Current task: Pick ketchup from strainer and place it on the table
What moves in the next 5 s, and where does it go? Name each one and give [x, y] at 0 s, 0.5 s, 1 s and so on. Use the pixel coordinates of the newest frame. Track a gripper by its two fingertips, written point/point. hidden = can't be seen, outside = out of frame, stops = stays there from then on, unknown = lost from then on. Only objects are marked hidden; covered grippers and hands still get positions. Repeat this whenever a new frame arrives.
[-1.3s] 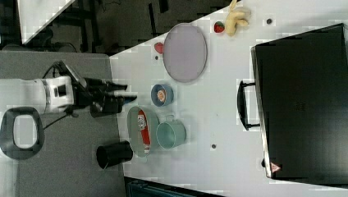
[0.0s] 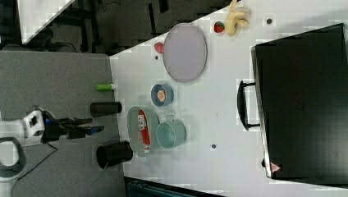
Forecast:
red ketchup bottle: [144, 131] [144, 131] [144, 131] [144, 131] [144, 131] [135, 131] [126, 131] [117, 131] [114, 131] [137, 120] [159, 109]
black robot gripper: [92, 121]/[104, 128] [96, 138]/[108, 139] [111, 141]/[120, 139] [135, 132]/[140, 131] [147, 130]/[150, 129] [138, 131]/[141, 130] [129, 133]/[133, 132] [120, 134]/[124, 133] [118, 133]/[122, 132] [142, 124]/[145, 123] [165, 115]/[167, 113]

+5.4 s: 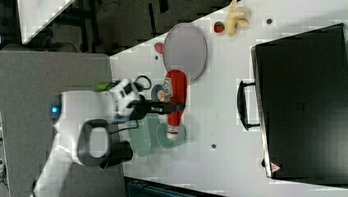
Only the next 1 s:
red ketchup bottle: [175, 102] [195, 107] [209, 110]
black robot gripper: [182, 108]/[184, 107] [198, 112]/[198, 111] [210, 115]/[209, 114]

